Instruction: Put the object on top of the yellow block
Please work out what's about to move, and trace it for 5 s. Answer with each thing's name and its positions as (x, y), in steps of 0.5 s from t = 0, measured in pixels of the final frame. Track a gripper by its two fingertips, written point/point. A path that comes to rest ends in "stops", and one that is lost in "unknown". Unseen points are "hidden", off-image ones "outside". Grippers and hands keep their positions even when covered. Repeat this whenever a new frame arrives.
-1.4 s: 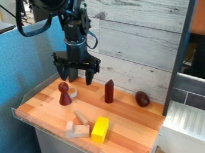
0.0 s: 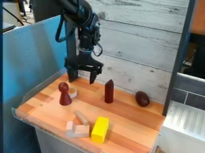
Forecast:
dark red wooden pawn: (65, 95) (65, 95) (61, 94) (58, 93) (57, 93) (57, 93) (57, 93) (59, 93) (65, 86) (77, 84) (86, 93)
black robot gripper: (71, 81)/(91, 84) (65, 84)/(84, 88) (64, 86)/(82, 89) (64, 82)/(83, 85) (57, 77)/(77, 79) (46, 76)/(66, 78) (44, 84)/(64, 87) (49, 88)/(64, 90) (55, 82)/(70, 83) (66, 80)/(81, 81) (76, 88)/(91, 91)

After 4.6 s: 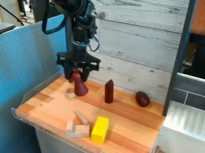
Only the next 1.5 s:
dark red wooden pawn: (79, 85) (88, 95) (96, 105) (104, 115)
black robot gripper: (70, 81)/(84, 82) (78, 90)/(93, 93) (87, 99)/(102, 104) (95, 108)/(111, 115)

